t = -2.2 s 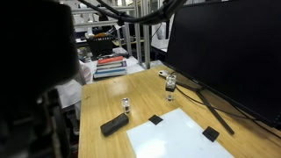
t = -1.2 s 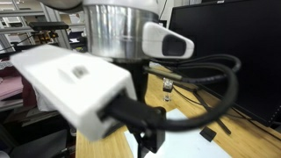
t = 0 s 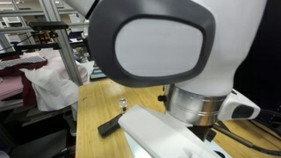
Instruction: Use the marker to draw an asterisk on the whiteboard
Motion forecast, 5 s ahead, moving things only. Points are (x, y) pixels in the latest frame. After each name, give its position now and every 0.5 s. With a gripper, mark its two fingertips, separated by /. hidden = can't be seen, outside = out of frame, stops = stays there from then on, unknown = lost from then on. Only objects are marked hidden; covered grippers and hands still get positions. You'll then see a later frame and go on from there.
gripper: outside/(159, 154) outside outside outside outside outside outside outside outside outside outside/(163, 155)

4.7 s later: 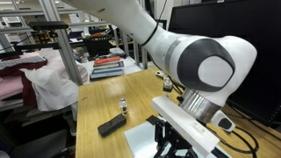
marker: hidden (164, 156) (168, 156) (171, 156) hidden hidden hidden hidden hidden hidden (170, 154)
gripper: outside outside/(161, 156) outside/(168, 156) outside outside outside outside outside outside/(156, 156) outside/(159, 154) (173, 156)/(169, 153)

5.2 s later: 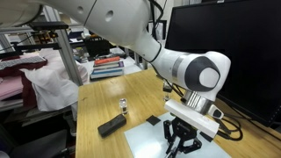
marker: (170, 154) (170, 155) (170, 156) hidden hidden hidden (174, 156) (174, 155) (173, 155) (173, 156) (176, 155)
gripper: (174, 156)/(169, 154) outside/(169, 156) outside/(167, 156) outside outside outside outside outside/(169, 156) outside/(169, 156) outside outside/(171, 156)

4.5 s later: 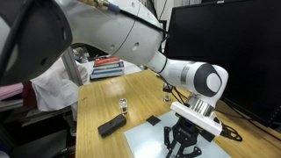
gripper: outside outside outside outside/(171, 156) outside outside outside outside outside/(181, 147) outside/(178, 144) outside/(178, 144)

